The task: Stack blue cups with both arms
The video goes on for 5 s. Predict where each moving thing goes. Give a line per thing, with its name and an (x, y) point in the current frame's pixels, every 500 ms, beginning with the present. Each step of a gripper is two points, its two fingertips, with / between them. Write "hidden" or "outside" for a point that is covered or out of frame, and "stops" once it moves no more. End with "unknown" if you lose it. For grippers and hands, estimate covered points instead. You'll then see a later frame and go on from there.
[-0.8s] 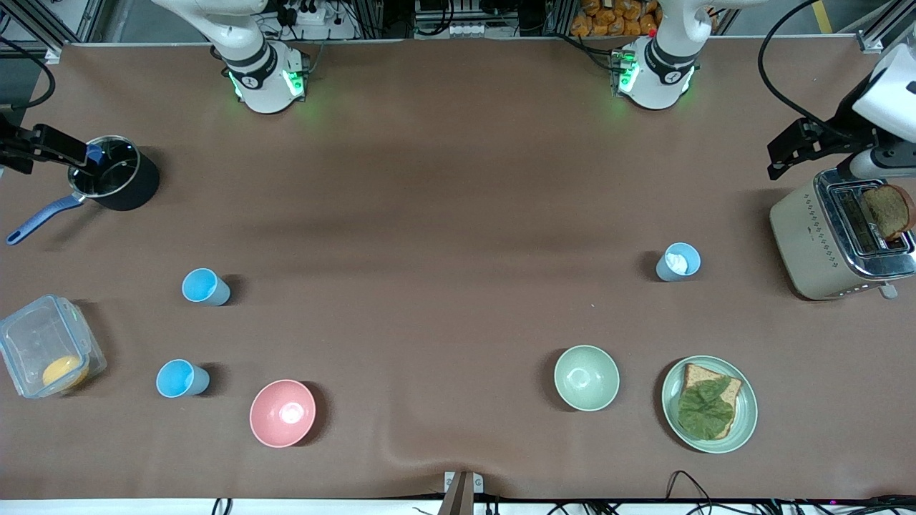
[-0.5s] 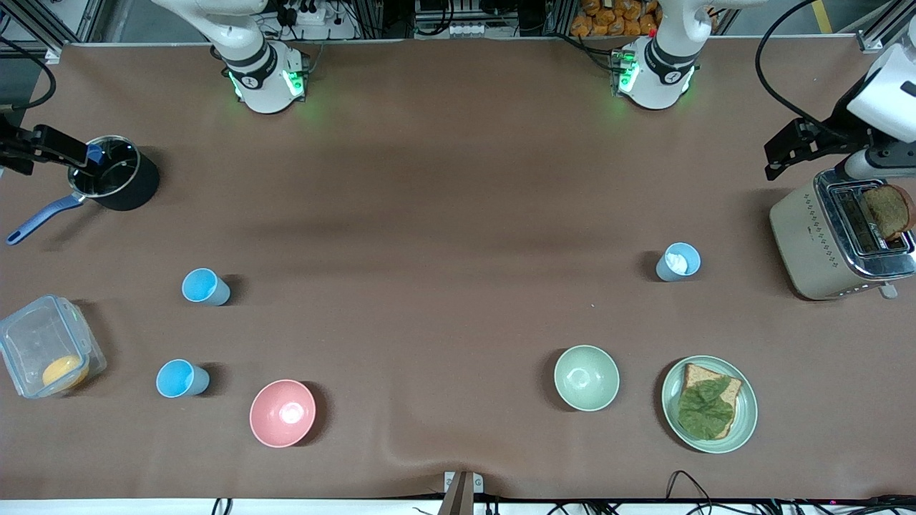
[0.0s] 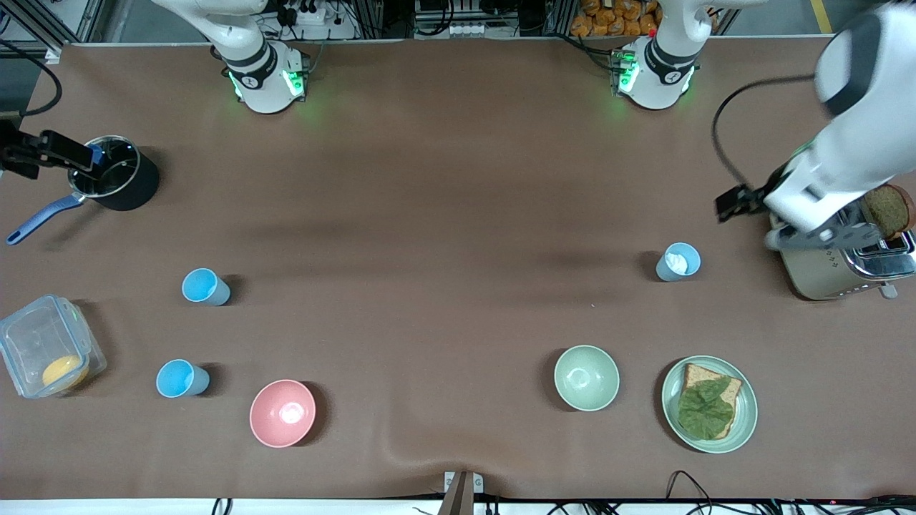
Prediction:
blue cup: (206, 288) (206, 288) (206, 288) (206, 288) (206, 288) (206, 287) (210, 281) (232, 270) (296, 262) (360, 242) (411, 217)
pale blue cup with white contents: (678, 262) (678, 262) (678, 262) (678, 262) (648, 262) (550, 252) (452, 218) (434, 220) stops
robot's left gripper: (723, 218)/(776, 217) (687, 245)/(729, 244) (684, 256)/(722, 253) (687, 257)/(707, 256) (678, 265)/(679, 265) (559, 250)/(561, 249) (452, 207)/(453, 206) (435, 224)/(449, 217) (444, 218)/(483, 200) (560, 210)/(611, 194) (677, 210)/(735, 197)
robot's right gripper: (40, 174)/(98, 174) (91, 240)/(137, 243) (131, 272)/(170, 276) (152, 287)/(189, 291) (177, 282)/(210, 286) (196, 282)/(206, 284) (198, 280)/(199, 280) (220, 271)/(222, 271) (293, 264)/(295, 264) (354, 244)/(355, 244) (408, 216)/(409, 216)

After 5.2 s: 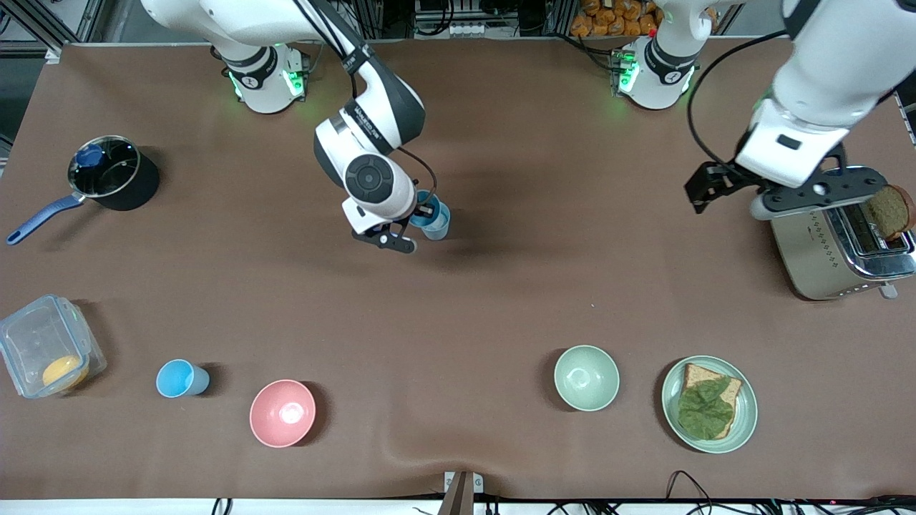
robot's left gripper: (699, 209)/(758, 198) (706, 208)/(767, 202) (699, 205)/(759, 199) (701, 201)/(762, 195) (709, 199)/(768, 192) (717, 197)/(776, 189) (721, 198)/(780, 189) (721, 198)/(781, 190) (725, 197)/(785, 190) (751, 208)/(814, 202) unknown
robot's right gripper: (409, 208)/(411, 209) (418, 204)/(420, 204) (422, 202)/(424, 203) (422, 203)/(424, 203) (422, 207)/(426, 208) (401, 202)/(433, 211) (301, 230)/(344, 233) (138, 217)/(188, 214) (85, 183)/(143, 175) (68, 170)/(126, 163) unknown

